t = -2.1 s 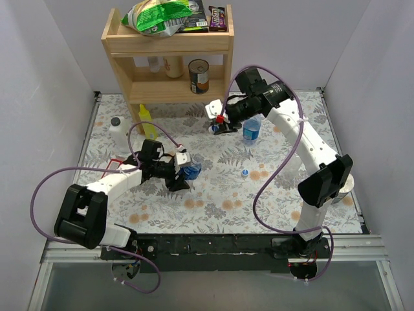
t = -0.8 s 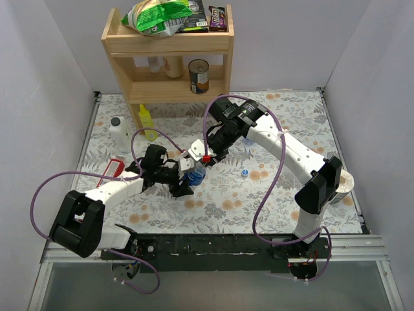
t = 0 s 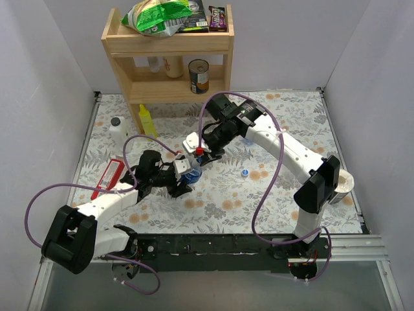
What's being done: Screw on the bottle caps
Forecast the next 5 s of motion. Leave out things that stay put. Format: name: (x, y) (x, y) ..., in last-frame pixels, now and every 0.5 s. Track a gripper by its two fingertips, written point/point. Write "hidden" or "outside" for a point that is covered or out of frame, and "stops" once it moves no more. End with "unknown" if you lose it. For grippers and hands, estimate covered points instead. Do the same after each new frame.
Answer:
clear bottle with blue label: (192, 174) (190, 171) (192, 169) (194, 168) (195, 166) (196, 166) (197, 165) stops
blue and white bottle cap: (198, 159) (195, 154) (197, 153) (199, 152) (200, 151) (201, 150) (201, 149) (202, 148) (202, 147) stops
robot's left gripper: (189, 179)/(192, 188) (184, 178)/(189, 187) (183, 177)/(189, 185) (188, 175)/(192, 184) (195, 172)/(198, 182) (195, 174)/(198, 183) (195, 174)/(198, 183) (196, 173)/(199, 182) stops
robot's right gripper: (200, 166)/(195, 159) (195, 161)/(194, 155) (192, 158)/(194, 152) (202, 154)/(205, 139) (206, 151)/(203, 133) (204, 139)/(203, 124) (198, 145)/(196, 131) (199, 144)/(197, 129) (197, 143)/(195, 128) stops

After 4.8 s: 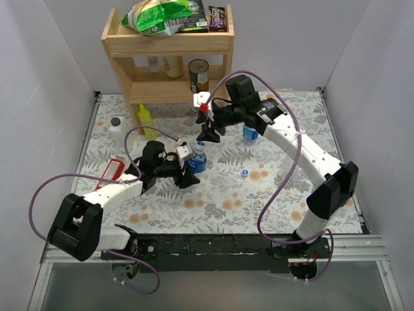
blue and white bottle cap: (201, 144) (201, 144) (200, 145) (200, 147) (201, 151) (201, 151) (200, 151) (201, 150) (204, 154) (206, 155) (207, 157)
robot's right gripper: (196, 139)/(196, 123) (198, 144)/(197, 129) (196, 156)/(194, 142) (198, 145)/(195, 127) (202, 146)/(200, 133) (200, 150)/(198, 137) (197, 161)/(195, 149) (206, 154)/(202, 138) (212, 159)/(203, 144) (209, 160)/(201, 148) (208, 162)/(201, 153)

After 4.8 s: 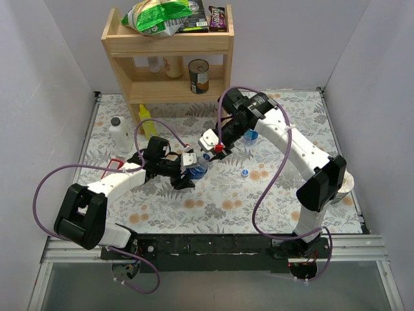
clear bottle with blue label: (198, 168) (198, 168) (194, 164) (190, 162) (191, 161) (198, 164) (202, 168) stops
blue and white bottle cap: (206, 157) (207, 157) (203, 151) (199, 148) (201, 148) (207, 152) (212, 156) stops
robot's left gripper: (194, 175)/(195, 185) (194, 174)/(195, 184) (190, 167)/(193, 177) (182, 166)/(186, 176) (176, 166)/(182, 175) (190, 170)/(193, 180) (197, 177)/(196, 186) stops
robot's right gripper: (209, 162)/(201, 152) (207, 162)/(201, 155) (206, 156)/(201, 150) (197, 154)/(196, 148) (194, 152)/(196, 148) (215, 143)/(215, 132) (217, 157)/(211, 142) (216, 165)/(208, 153) (214, 165)/(207, 156) stops

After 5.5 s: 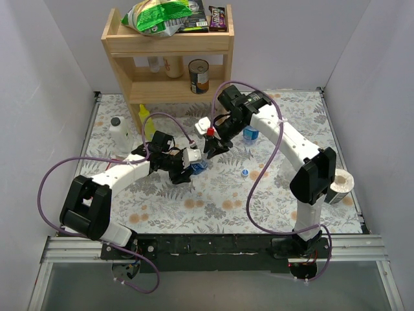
clear bottle with blue label: (199, 165) (200, 161) (201, 163) (202, 162) (201, 160) (197, 154) (198, 162) (200, 167) (199, 166) stops
blue and white bottle cap: (208, 154) (211, 150) (210, 150) (209, 148) (208, 145) (207, 142) (207, 150) (207, 152) (206, 149) stops
robot's left gripper: (190, 170)/(191, 180) (190, 166)/(192, 176) (196, 174)/(198, 184) (199, 172)/(200, 181) (197, 166)/(200, 176) (185, 152)/(190, 162) (189, 172)/(193, 181) (197, 178)/(199, 187) stops
robot's right gripper: (206, 159)/(204, 154) (202, 150)/(201, 149) (214, 155)/(209, 140) (209, 155)/(205, 142) (205, 149)/(203, 142) (204, 143)/(205, 138) (207, 145)/(208, 133) (208, 150)/(203, 136) (204, 150)/(201, 142) (204, 152)/(200, 142) (202, 149)/(200, 144)

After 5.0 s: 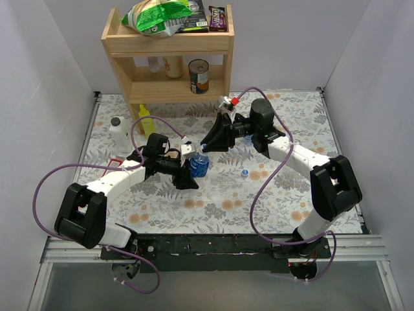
clear bottle with blue label: (199, 164) (199, 162) (198, 160) (197, 156) (195, 151) (194, 151) (194, 152) (197, 161) (197, 164) (197, 164) (195, 161)
blue and white bottle cap: (204, 147) (204, 144) (203, 142) (202, 139) (200, 137) (198, 136) (197, 137) (205, 147) (206, 151) (206, 152) (204, 148)
robot's left gripper: (198, 178)/(199, 186) (198, 175)/(200, 183) (198, 174)/(200, 183) (191, 163)/(195, 172) (188, 155)/(193, 165) (191, 157)/(196, 166) (193, 161)/(197, 170) (193, 169)/(195, 179) (192, 170)/(193, 180) stops
robot's right gripper: (202, 149)/(200, 144) (201, 151)/(199, 145) (200, 148)/(198, 143) (196, 145)/(195, 140) (196, 143)/(194, 137) (196, 144)/(194, 135) (210, 137)/(208, 123) (210, 150)/(201, 130) (213, 160)/(203, 144) (210, 160)/(201, 148) (208, 159)/(202, 151)

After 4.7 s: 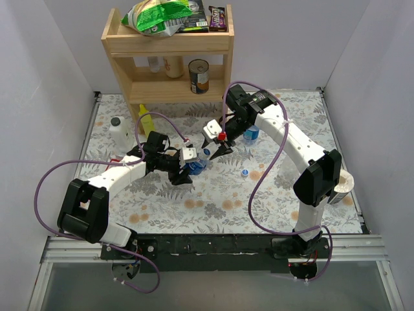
clear bottle with blue label: (197, 165) (194, 159) (192, 156) (193, 159) (195, 162) (198, 166) (198, 165) (195, 159) (190, 144) (200, 157) (202, 164)
blue and white bottle cap: (206, 152) (203, 146) (200, 142) (202, 146) (205, 150) (208, 153) (207, 152) (204, 145) (199, 132) (211, 144) (213, 151)
robot's left gripper: (191, 171)/(192, 181) (190, 171)/(191, 180) (179, 159)/(185, 168) (179, 155)/(185, 164) (190, 168)/(192, 178) (190, 173)/(191, 182) (191, 172)/(192, 182) (185, 163)/(188, 173) (173, 150)/(181, 157) (193, 166)/(194, 175) (195, 175)/(194, 184)
robot's right gripper: (209, 160)/(202, 149) (207, 157)/(203, 151) (197, 142)/(197, 138) (198, 139)/(204, 134) (213, 146)/(207, 129) (215, 162)/(204, 146) (211, 163)/(202, 152) (201, 150)/(199, 143) (196, 136)/(200, 133) (217, 138)/(211, 119) (218, 160)/(210, 148)

